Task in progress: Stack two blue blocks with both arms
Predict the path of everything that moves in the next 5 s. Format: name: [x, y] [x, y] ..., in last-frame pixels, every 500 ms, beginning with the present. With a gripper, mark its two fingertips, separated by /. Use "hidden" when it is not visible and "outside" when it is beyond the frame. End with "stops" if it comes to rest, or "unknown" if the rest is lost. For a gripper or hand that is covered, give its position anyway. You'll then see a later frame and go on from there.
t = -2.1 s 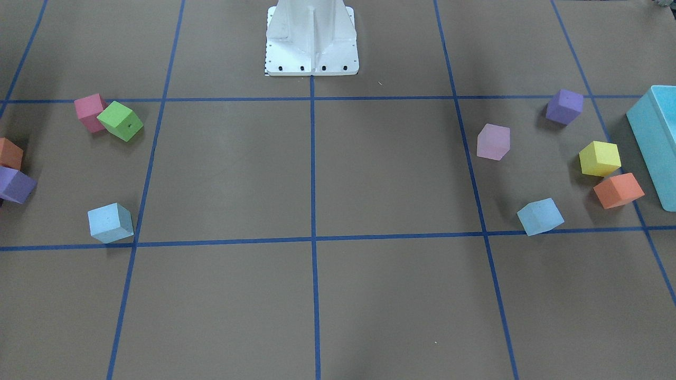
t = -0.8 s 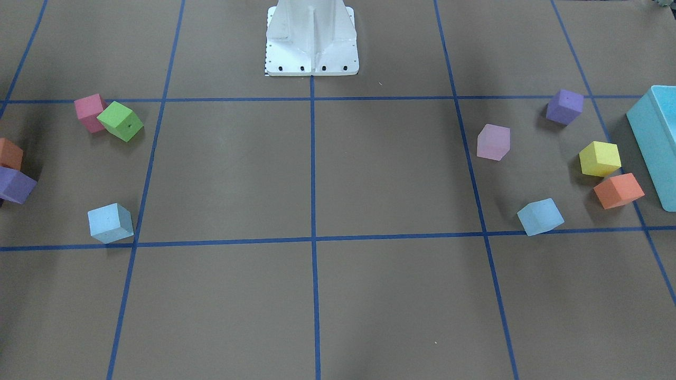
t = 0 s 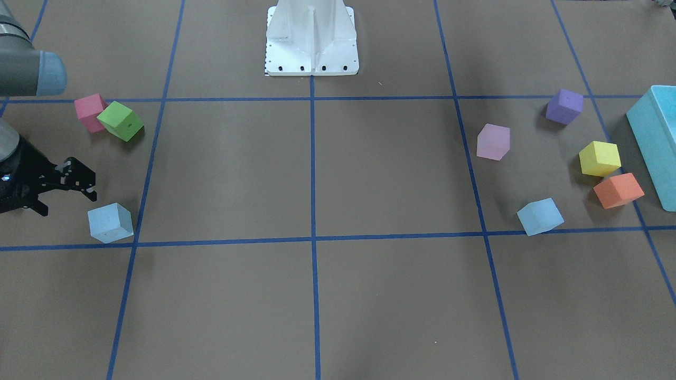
light blue block: [110, 223] [110, 223] [110, 223] [113, 223] [123, 224] [133, 225] [191, 209] [252, 191] [313, 174] stops
robot's right gripper: [93, 200]/[47, 214] [114, 210]/[70, 222] [123, 219]/[80, 230] [129, 220]/[88, 230] [133, 223]/[105, 230] [149, 221]/[121, 230] [227, 206]/[201, 209] [303, 182]/[278, 180] [325, 177]/[301, 174] stops

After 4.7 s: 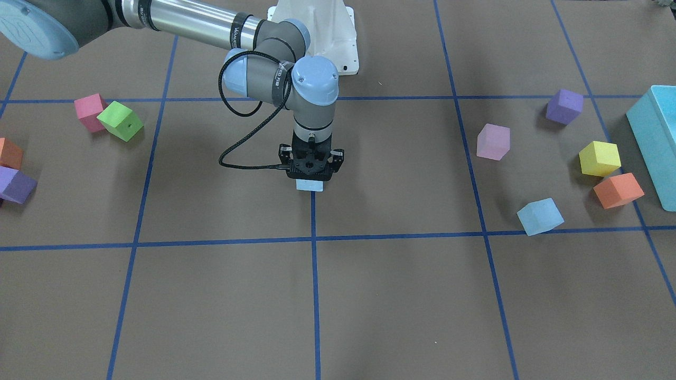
robot's left gripper: outside outside outside outside outside outside [659, 185]/[616, 174] [605, 206]/[565, 204] [570, 217]/[532, 217] [567, 216]/[530, 218] [558, 215]/[522, 217]
robot's right gripper: [322, 179]/[299, 177] [329, 180]/[302, 179] [325, 176]/[287, 173] [253, 186]/[206, 185] [82, 206]/[23, 211] outside outside outside outside stops

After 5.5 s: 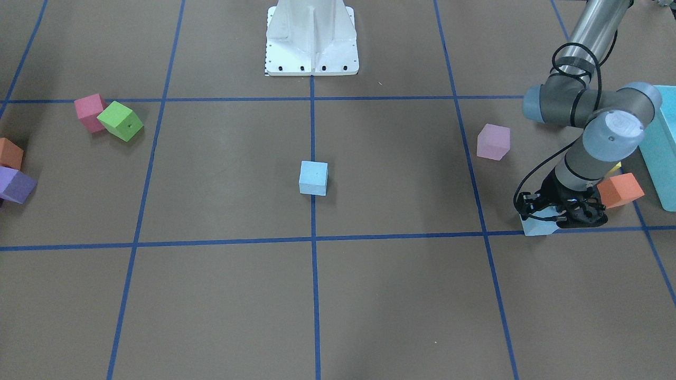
light blue block: [540, 217] [514, 207] [460, 194] [392, 180] [340, 170] [330, 170] [320, 170] [315, 169] stops
robot's left gripper: [548, 217]/[523, 218] [525, 208]/[504, 207] [459, 186]/[434, 185] [378, 174]/[354, 172] [348, 166]/[325, 163] [334, 165]/[312, 162] [331, 167]/[309, 164] [327, 169]/[305, 167] [326, 168]/[304, 166] [325, 167]/[304, 165] [332, 164]/[295, 160]

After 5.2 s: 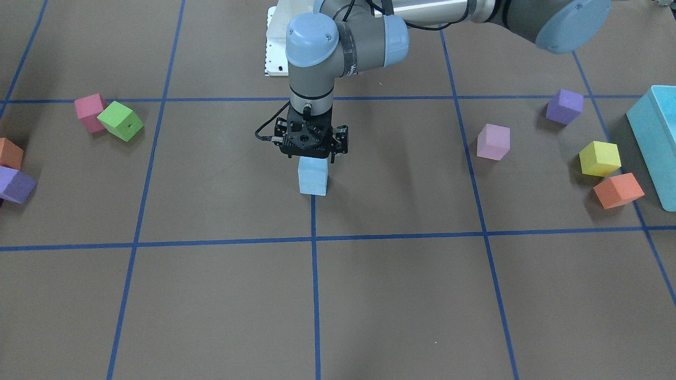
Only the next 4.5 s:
robot's left gripper: [331, 162]/[293, 157] [366, 148]/[323, 142] [502, 164]/[454, 152] outside/[631, 151] outside outside outside stops

